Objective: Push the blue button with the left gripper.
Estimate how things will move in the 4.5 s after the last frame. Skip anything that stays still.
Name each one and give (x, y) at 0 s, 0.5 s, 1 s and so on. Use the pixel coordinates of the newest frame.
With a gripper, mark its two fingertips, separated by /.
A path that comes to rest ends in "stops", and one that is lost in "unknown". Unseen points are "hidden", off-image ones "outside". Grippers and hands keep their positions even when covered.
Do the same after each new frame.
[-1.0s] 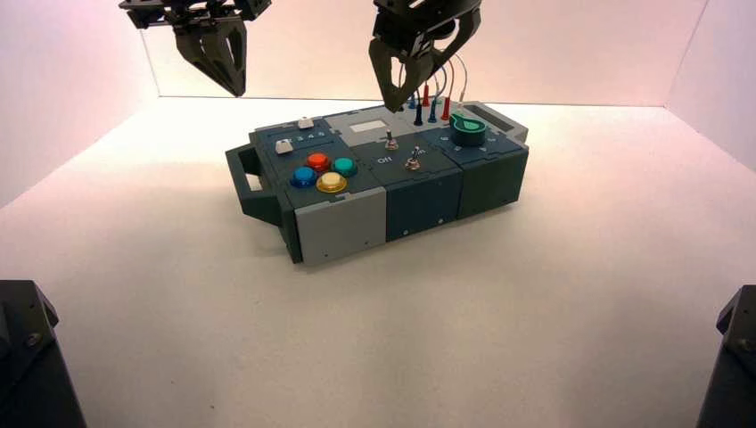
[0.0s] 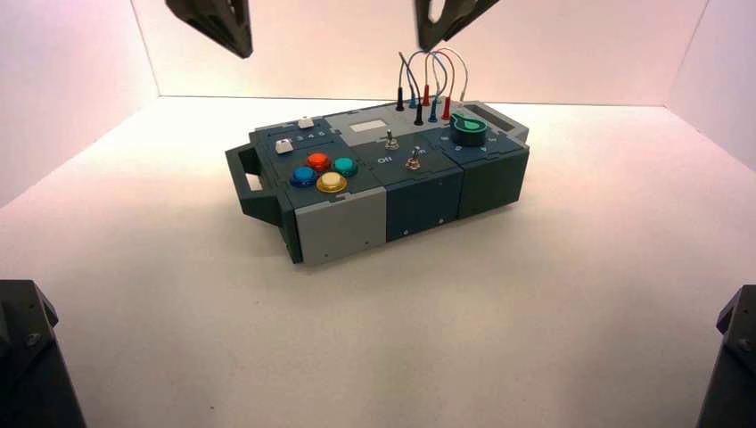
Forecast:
robot's left gripper: (247, 44)/(247, 44) (247, 74)/(247, 74) (271, 95)/(271, 94) (293, 133)/(293, 133) (298, 144)/(298, 144) (302, 155)/(302, 155) (305, 167)/(305, 167) (300, 161)/(300, 162) (298, 122)/(299, 122) (291, 106)/(291, 106)
robot's right gripper: (400, 49)/(461, 18) (484, 57)/(485, 57) (507, 46)/(507, 46) (541, 39)/(541, 39) (535, 44)/(535, 44) (524, 45)/(524, 45) (520, 49)/(520, 49) (519, 51)/(519, 51) (514, 66)/(514, 66) (518, 60)/(518, 60)

